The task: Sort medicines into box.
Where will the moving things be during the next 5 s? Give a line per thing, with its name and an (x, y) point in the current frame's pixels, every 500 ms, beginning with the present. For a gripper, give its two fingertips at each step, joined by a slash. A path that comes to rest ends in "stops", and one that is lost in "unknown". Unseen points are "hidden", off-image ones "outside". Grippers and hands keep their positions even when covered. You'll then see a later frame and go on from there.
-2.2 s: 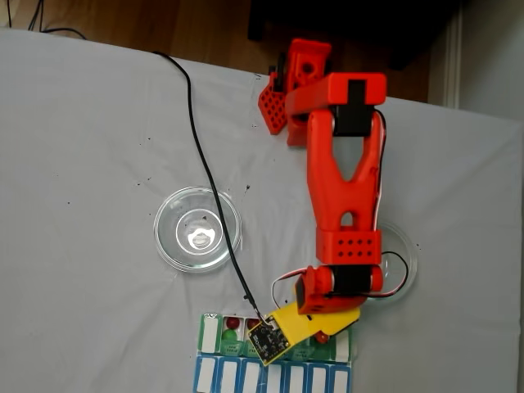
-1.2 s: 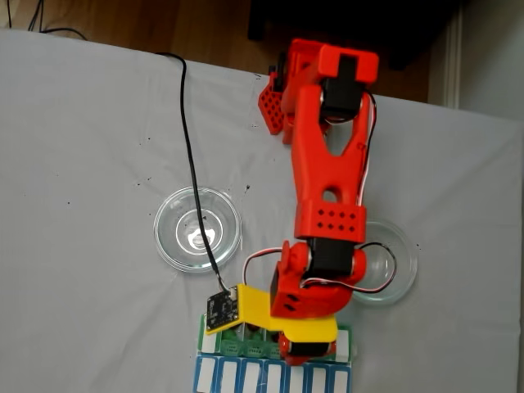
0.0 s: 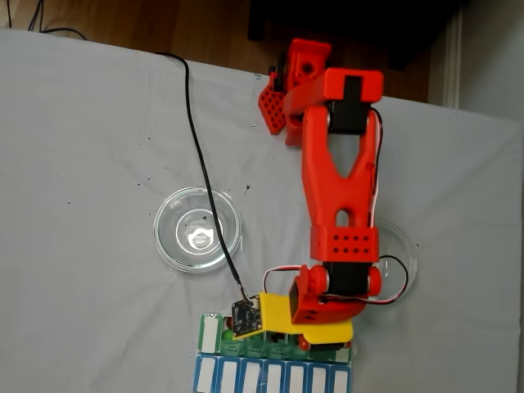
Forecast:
green TUE pillbox lid: (300, 351) (300, 350) hidden hidden hidden (300, 350) (299, 346) (299, 342) stops
red and yellow gripper: (312, 346)/(310, 337) (310, 339)/(308, 331) (303, 346)/(302, 338) (295, 357)/(294, 348) (287, 368)/(287, 358) (283, 359)/(282, 350) (286, 350)/(285, 342) (290, 342)/(289, 334) (288, 344)/(287, 336) (276, 360)/(276, 351) (264, 377)/(264, 366)

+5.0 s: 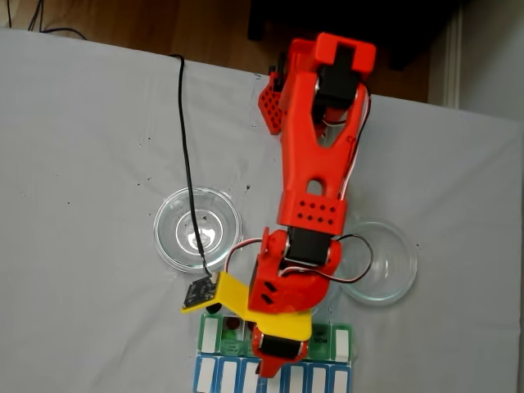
green THU pillbox lid: (255, 349) hidden (255, 343) (255, 341) (255, 344) (255, 344) (255, 344) (255, 341) (255, 338) stops
red and yellow gripper: (264, 377)/(264, 366) (256, 365)/(256, 355) (264, 352)/(263, 342) (275, 347)/(274, 338) (279, 344)/(278, 336) (282, 359)/(280, 350) (256, 356)/(255, 347) (256, 351)/(254, 342) (255, 345)/(254, 337) (255, 340)/(254, 332) (247, 337)/(246, 329)

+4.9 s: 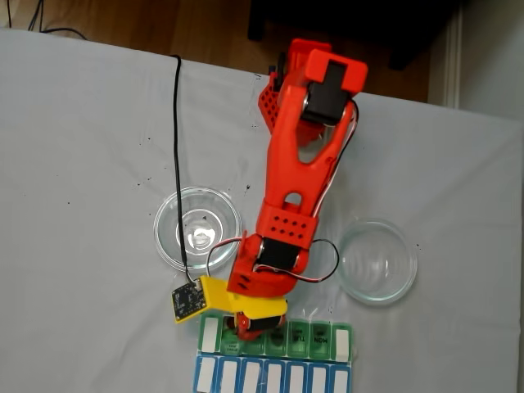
green FRI pillbox lid: (232, 347) (232, 347) (232, 347) (232, 344) (232, 340) (232, 335) stops
red and yellow gripper: (245, 339)/(244, 331) (260, 327)/(259, 321) (251, 355)/(250, 344) (241, 355)/(240, 345) (231, 350)/(231, 341) (227, 350)/(228, 341) (236, 354)/(236, 344) (235, 364)/(234, 353) (242, 342)/(241, 333) (243, 341)/(242, 332) (234, 351)/(234, 342)

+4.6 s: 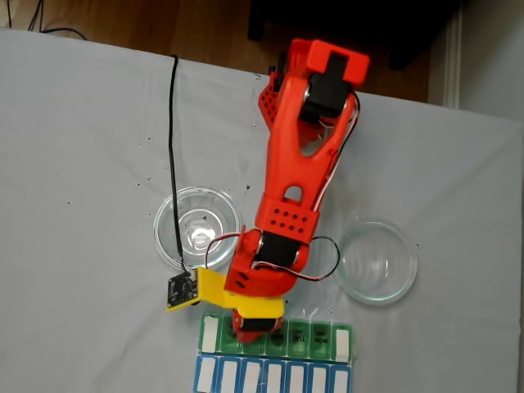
red and yellow gripper: (242, 341)/(242, 333) (231, 354)/(231, 345) (223, 352)/(224, 342) (236, 347)/(235, 338) (238, 344)/(237, 334) (241, 334)/(241, 327) (244, 332)/(243, 324) (271, 307)/(269, 299) (297, 282)/(294, 274) (295, 233)/(291, 224) (297, 210)/(293, 202)

